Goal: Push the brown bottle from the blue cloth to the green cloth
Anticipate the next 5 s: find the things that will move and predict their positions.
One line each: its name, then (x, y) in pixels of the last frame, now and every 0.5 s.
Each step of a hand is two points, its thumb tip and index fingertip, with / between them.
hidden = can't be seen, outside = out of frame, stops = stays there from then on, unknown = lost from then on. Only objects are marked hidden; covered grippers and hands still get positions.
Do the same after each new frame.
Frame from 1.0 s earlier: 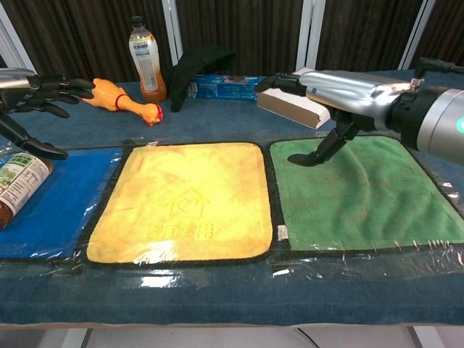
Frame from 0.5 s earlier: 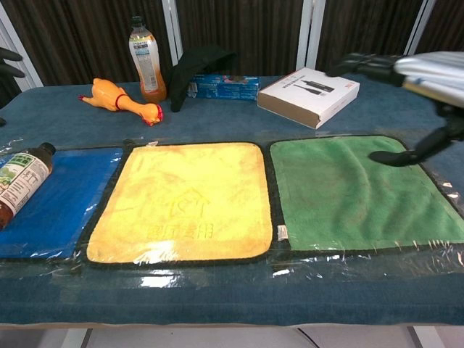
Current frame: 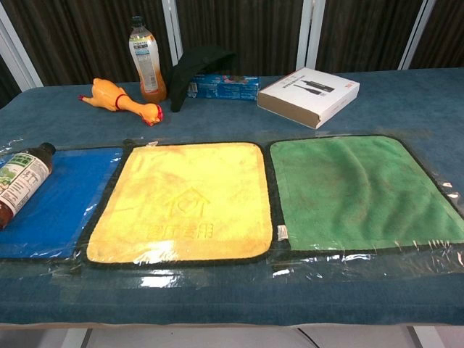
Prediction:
brown tea bottle: (19, 186) (19, 186) (21, 186) (35, 188) (61, 192) (90, 195) (121, 190) (140, 189) (158, 186) (182, 183) (210, 179)
left robot hand: outside outside outside (18, 151)/(17, 167) (40, 165)/(44, 174) (57, 181)/(67, 178) (78, 187)/(92, 176) (107, 172)/(115, 164) (129, 165)/(133, 159) (154, 161)/(156, 157) (186, 157)/(182, 154)

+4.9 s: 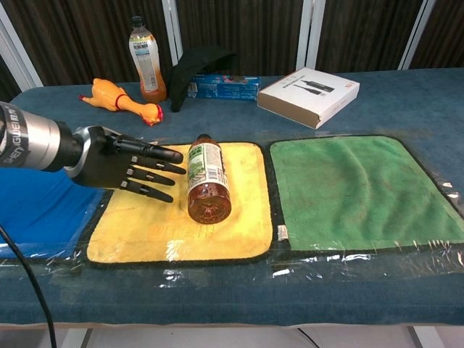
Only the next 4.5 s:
brown tea bottle: (207, 179) (220, 178) (241, 175) (265, 173) (295, 173) (322, 174) (343, 175) stops
left robot hand: (182, 157)/(179, 154) (202, 156)/(196, 152) (222, 152)/(216, 149) (247, 144)/(238, 150) (276, 147)/(262, 153) (311, 154)/(291, 160) (336, 154)/(312, 159) (305, 112)/(313, 141) (104, 148)/(132, 54) outside

